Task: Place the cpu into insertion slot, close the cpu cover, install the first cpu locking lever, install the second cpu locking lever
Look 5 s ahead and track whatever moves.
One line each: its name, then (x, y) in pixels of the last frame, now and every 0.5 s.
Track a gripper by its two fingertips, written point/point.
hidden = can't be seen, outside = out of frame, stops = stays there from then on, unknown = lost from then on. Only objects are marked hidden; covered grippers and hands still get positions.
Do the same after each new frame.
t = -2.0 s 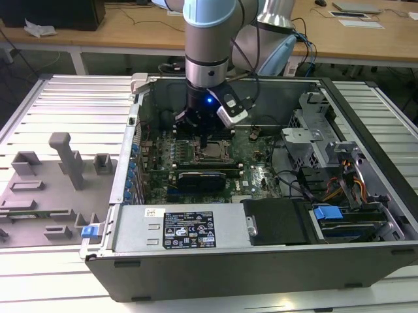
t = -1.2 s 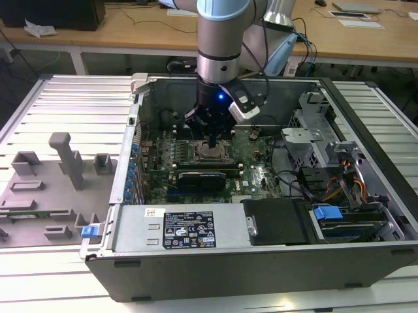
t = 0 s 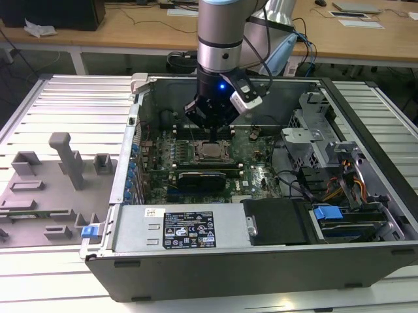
gripper: (212, 140)/(212, 140) (212, 140)/(212, 140) (212, 140)/(212, 140) (212, 139)/(212, 139) (213, 136)/(212, 136) (212, 136)/(212, 136) (208, 136)/(208, 136) (203, 136)/(203, 136) (199, 136)/(199, 136) (194, 136)/(194, 136) (188, 136)/(188, 136)

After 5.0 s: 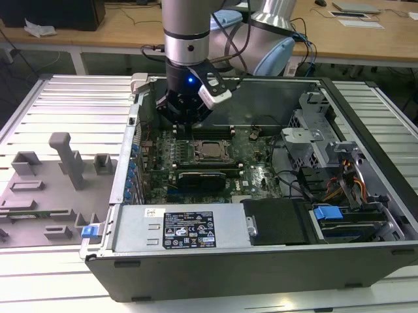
gripper: (188, 136)/(188, 136) (187, 136)/(186, 136) (187, 132)/(187, 133) (187, 132)/(187, 132) (185, 131)/(184, 131) (183, 127)/(183, 127) (182, 121)/(182, 121) (182, 121)/(182, 121) (183, 122)/(183, 122) (188, 123)/(188, 123) (194, 123)/(193, 123)

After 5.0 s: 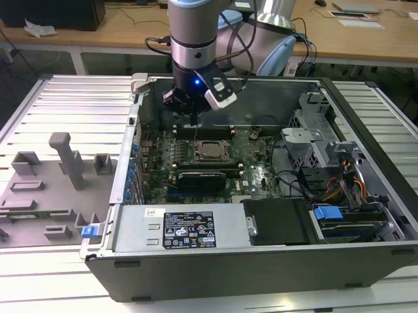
metal CPU locking lever: (196, 132) (204, 133) (208, 134) stops
gripper: (194, 123)/(193, 123) (198, 123)/(198, 123) (202, 123)/(202, 123) (207, 124)/(206, 124) (210, 124)/(210, 124) (212, 125)/(212, 125) (212, 128)/(212, 128) (213, 130)/(212, 130) stops

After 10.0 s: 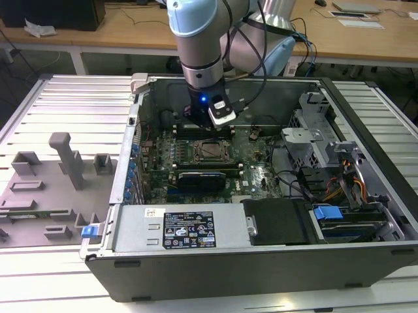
gripper: (215, 136)/(215, 136) (216, 138)/(216, 138) (216, 139)/(216, 139) (216, 139)/(216, 139) (216, 139)/(216, 139) (217, 137)/(217, 137) (218, 139)/(217, 139) (218, 141)/(217, 141) (211, 142)/(211, 142) (210, 143)/(209, 143) (210, 146)/(210, 146)

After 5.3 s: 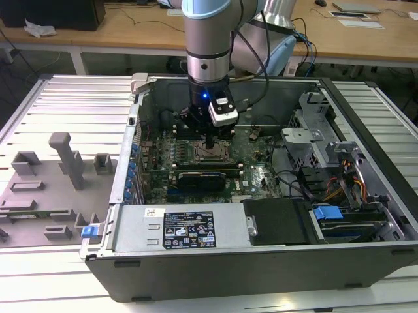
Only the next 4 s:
gripper: (210, 147)/(210, 147) (210, 148)/(210, 148) (211, 149)/(211, 148) (212, 148)/(211, 148) (212, 143)/(212, 143) (212, 143)/(212, 143) (212, 143)/(212, 143) (212, 143)/(212, 143) (213, 139)/(212, 139)

